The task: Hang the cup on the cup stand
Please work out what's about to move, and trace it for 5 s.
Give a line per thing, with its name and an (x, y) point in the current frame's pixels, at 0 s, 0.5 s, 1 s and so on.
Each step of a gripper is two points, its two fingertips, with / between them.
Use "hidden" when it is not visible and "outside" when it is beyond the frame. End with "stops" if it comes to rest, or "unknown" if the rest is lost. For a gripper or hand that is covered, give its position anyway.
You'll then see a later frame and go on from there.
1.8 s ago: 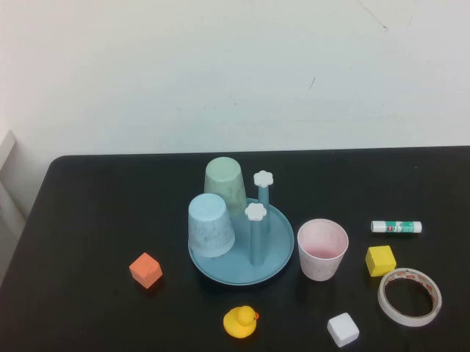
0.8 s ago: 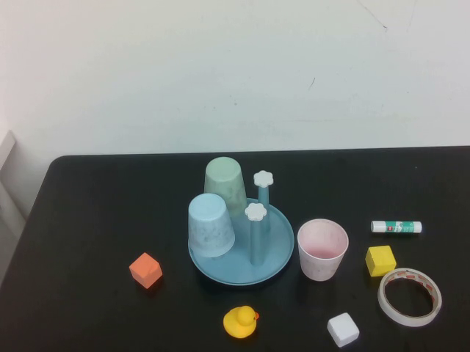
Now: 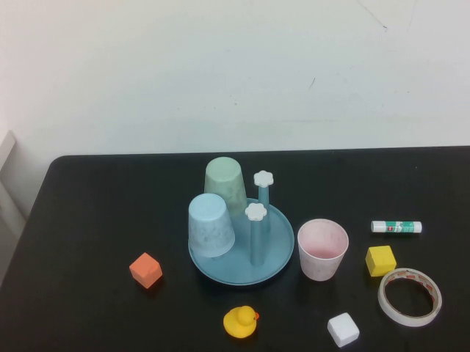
pink cup: (322, 249) (322, 249) (322, 249) (322, 249) (323, 250) (327, 241) (313, 164) (221, 110) (125, 143) (91, 145) (70, 158)
robot's left gripper: outside outside outside outside outside (6, 258)/(7, 258) outside/(2, 202) (53, 233)/(24, 179) (48, 202)/(2, 140) (33, 195)/outside (23, 193)/outside
robot's right gripper: outside outside outside (400, 234)/(405, 230) (335, 242)/(354, 230) (335, 230)/(339, 228) (342, 128)/(344, 128) (228, 90)/(229, 89) (137, 100)/(138, 98) (115, 108)/(117, 107) (93, 133)/(95, 131)

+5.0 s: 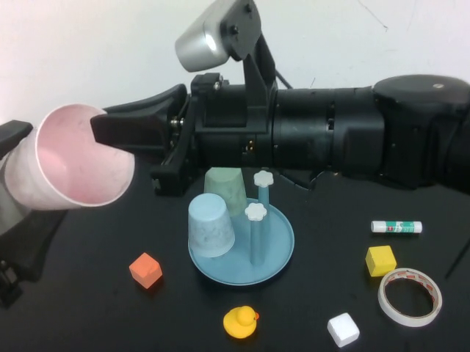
pink cup: (70, 158) (50, 181) (36, 198) (54, 192) (66, 188) (60, 196) (62, 184) (74, 140) (161, 135) (241, 178) (267, 199)
robot's left gripper: (23, 193)/outside outside outside outside outside (21, 190)/(1, 136) (11, 183)/(9, 145) outside/(32, 117) (141, 88)/(173, 118) (241, 144)/(258, 174) (249, 151)/(264, 179)
robot's right gripper: (93, 133)/(95, 131) (85, 169)/(86, 167) (64, 233)/(76, 211) (69, 224)/(82, 202) (91, 183)/(95, 179) (77, 174)/(78, 171) (84, 205)/(96, 180) (232, 227)/(234, 205) (398, 285)/(398, 284) (469, 333)/(469, 332) outside

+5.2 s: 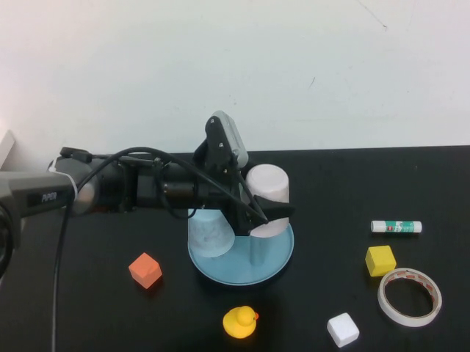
pink cup: (267, 200) (256, 230) stops
robot's left gripper: (246, 157)/(262, 184) (240, 154)/(260, 186) (225, 100)/(243, 124) outside outside outside outside outside outside outside outside

